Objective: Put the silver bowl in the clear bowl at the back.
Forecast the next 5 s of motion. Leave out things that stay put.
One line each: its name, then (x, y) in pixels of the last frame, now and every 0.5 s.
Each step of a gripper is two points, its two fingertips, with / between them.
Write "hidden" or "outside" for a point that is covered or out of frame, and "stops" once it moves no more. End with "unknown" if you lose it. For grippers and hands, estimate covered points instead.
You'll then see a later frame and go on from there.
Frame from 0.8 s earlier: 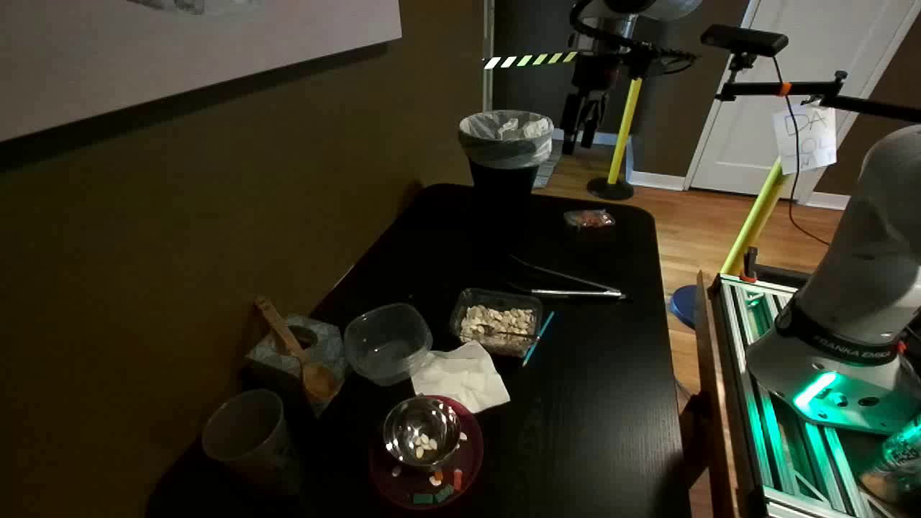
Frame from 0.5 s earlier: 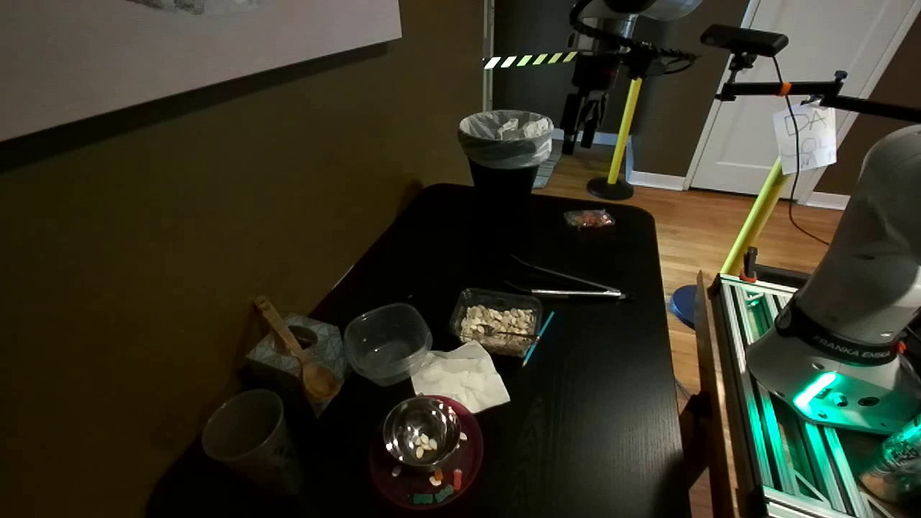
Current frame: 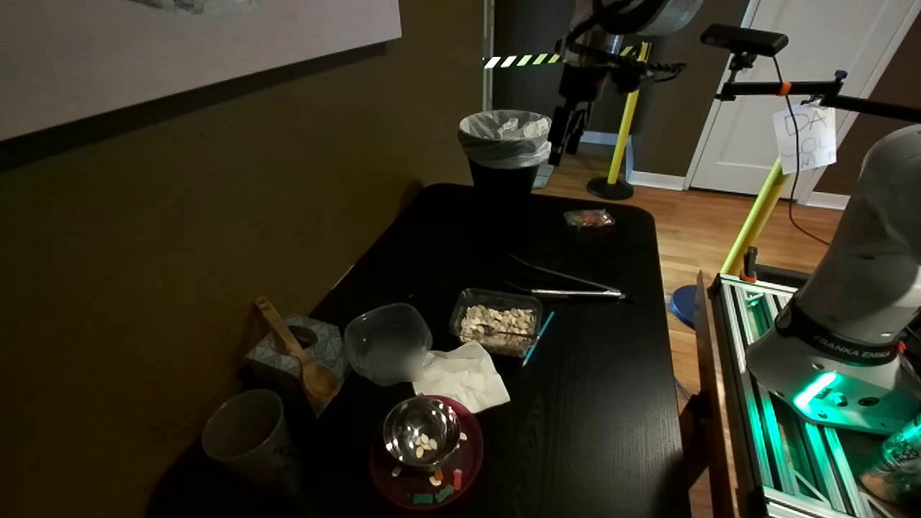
silver bowl: (422, 432) (422, 432) (422, 432) (422, 432) (422, 432) (422, 432) (422, 432) (422, 432) (418, 435) (409, 442) (388, 443)
gripper: (570, 154)/(555, 166) (571, 221)/(568, 244) (599, 278)/(612, 303) (600, 279)/(613, 304) (550, 331)/(544, 364) (521, 408)/(506, 455) (503, 411)/(474, 450) (490, 402)/(447, 422) (474, 443)/(435, 450) (450, 460)/(441, 461) (430, 453)/(427, 453)

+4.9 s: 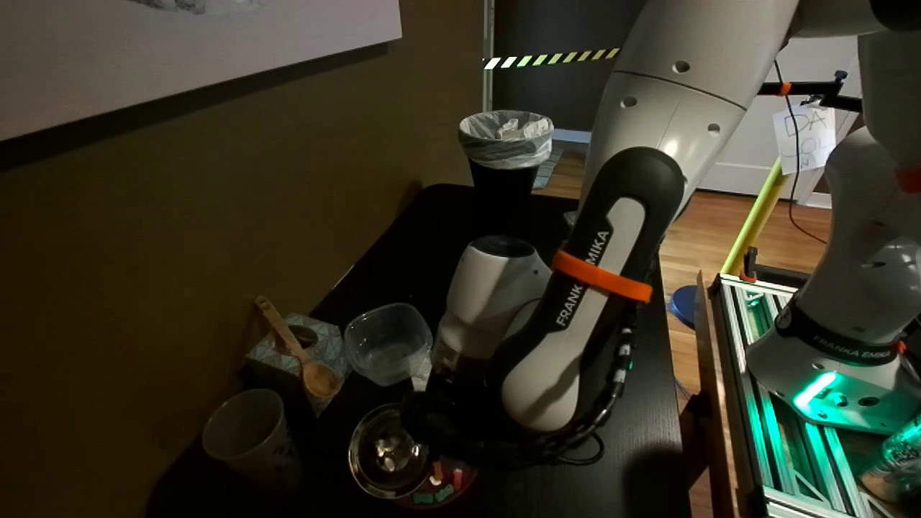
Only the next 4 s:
silver bowl: (390, 452) (377, 389) (376, 353) (386, 351) (369, 321) (360, 303) (378, 313) (385, 333) (384, 335)
gripper: (434, 455)/(431, 455) (412, 410)/(409, 410) (411, 363)/(409, 362) (429, 358)/(426, 358) (396, 320)/(393, 320) (392, 317)/(390, 316) (412, 323)/(410, 322) (417, 347)/(413, 346) (410, 331)/(381, 322)

